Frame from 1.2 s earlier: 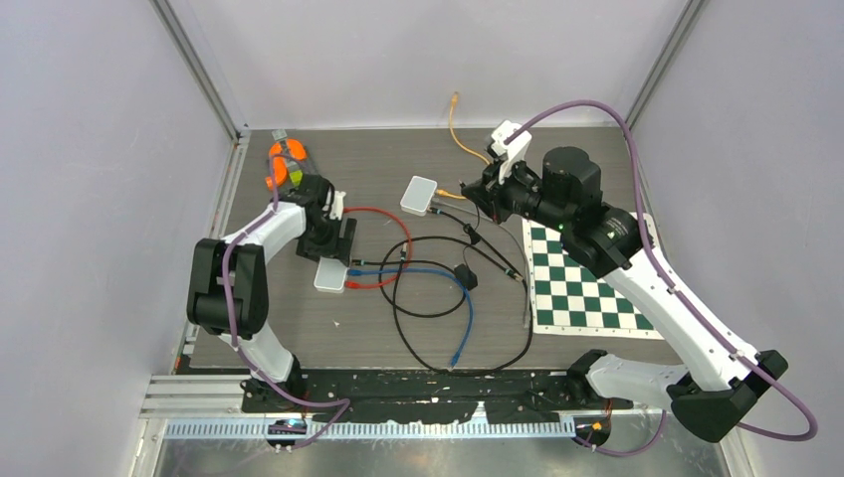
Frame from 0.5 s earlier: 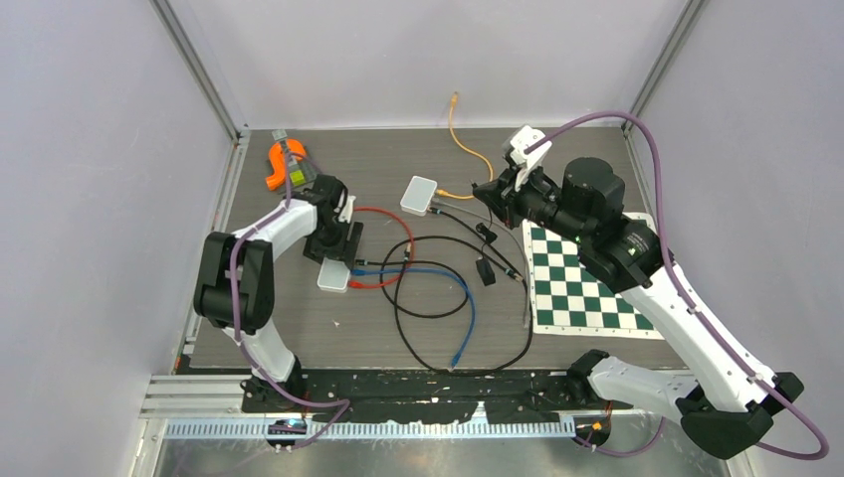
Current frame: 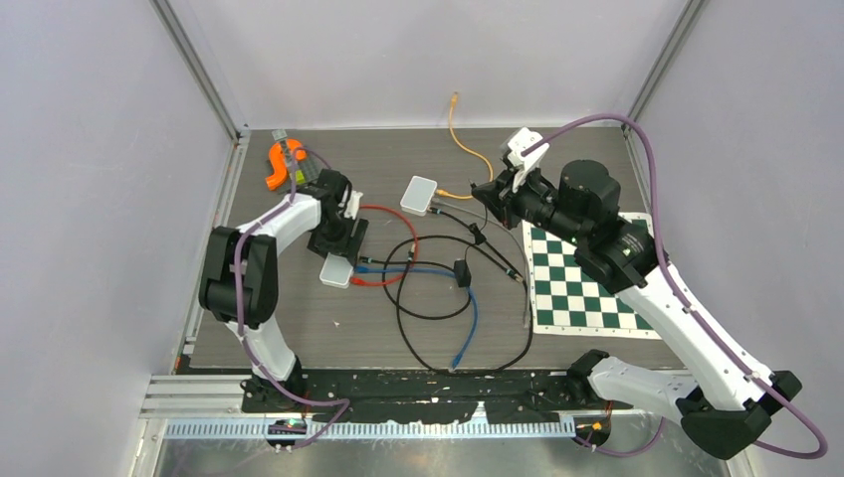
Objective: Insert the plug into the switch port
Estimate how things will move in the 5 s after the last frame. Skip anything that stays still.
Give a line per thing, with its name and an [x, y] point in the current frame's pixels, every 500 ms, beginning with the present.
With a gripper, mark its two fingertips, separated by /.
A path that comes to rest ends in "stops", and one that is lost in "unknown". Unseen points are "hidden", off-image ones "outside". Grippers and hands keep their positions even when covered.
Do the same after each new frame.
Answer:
white network switch: [336, 270] [345, 268] [360, 260] [371, 253] [372, 254] [370, 253] [368, 247] [366, 250] [365, 252] [363, 251] [357, 256]
black power plug with cord and adapter: [476, 233] [487, 210] [478, 209] hidden hidden hidden [455, 235] [455, 235] [455, 235] [455, 235] hidden
red cable: [390, 246] [406, 256] [414, 269] [417, 282] [417, 287] [417, 285] stops
blue cable: [438, 296] [446, 302] [450, 315] [445, 330] [443, 333] stops
long black cable: [454, 294] [456, 298] [459, 306] [454, 316] stops
robot's left gripper: [329, 257]/[355, 263] [343, 249]/[363, 263] [357, 242]/[371, 264] [368, 239]/[376, 266] [369, 241]/[376, 268] [368, 238]/[375, 264] [369, 233]/[376, 258] [368, 235]/[376, 260] [368, 236]/[375, 259] [365, 238]/[372, 260] [361, 235]/[369, 256]
robot's right gripper: [476, 189]/[477, 188] [482, 165]/[483, 165] [458, 184]/[458, 183] [412, 229]/[412, 228] [404, 233]/[404, 232] [399, 238]/[398, 237] [398, 239]/[398, 238] [393, 238]/[393, 237] [391, 240]/[391, 239] [386, 240]/[386, 240] [381, 237]/[381, 237]

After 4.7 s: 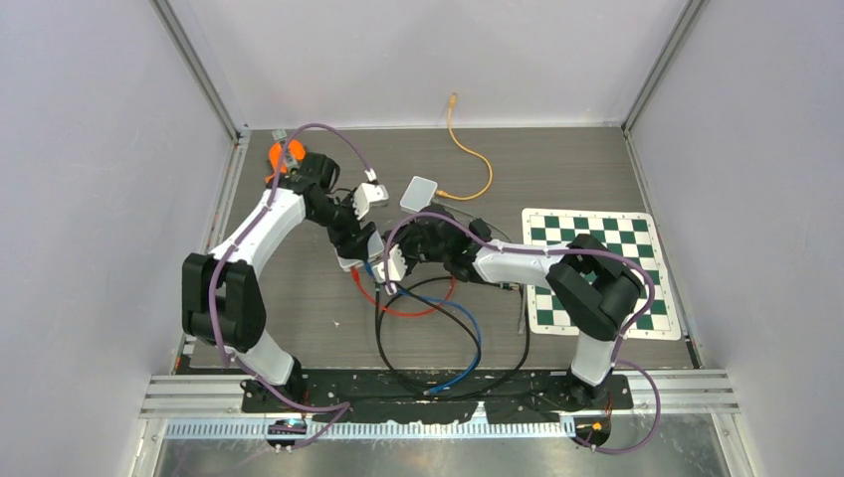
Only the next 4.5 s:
white network switch: [361, 250] [353, 261] [344, 271] [343, 268] [355, 248] [357, 216] [353, 199] stops
black power plug with cord and adapter: [455, 235] hidden hidden hidden hidden hidden hidden [431, 209] stops
red cable: [411, 278] [410, 286] [407, 293] [403, 293] [406, 281] [400, 263] [391, 253] stops
blue cable: [437, 329] [438, 334] [436, 340] [420, 353] [410, 345] [390, 318] [368, 297] [352, 285] stops
long black cable: [448, 316] [447, 319] [445, 322] [444, 323] [441, 320] [428, 310] [415, 302] [408, 297] stops
robot's left gripper: [363, 235]/[370, 257] [360, 237]/[368, 258] [370, 238]/[374, 254] [368, 236]/[374, 253] [357, 204]/[370, 224] [314, 197]/[340, 205] [294, 221]/[325, 220] [293, 224]/[333, 224] [329, 221]/[362, 233] [348, 230]/[375, 249]
robot's right gripper: [383, 236]/[383, 236] [380, 240]/[380, 239] [369, 255]/[369, 254] [370, 252]/[370, 251] [386, 234]/[386, 233] [386, 209]/[386, 209] [380, 189]/[381, 188] [388, 201]/[397, 173] [436, 186]/[470, 163] [507, 220]/[547, 219]

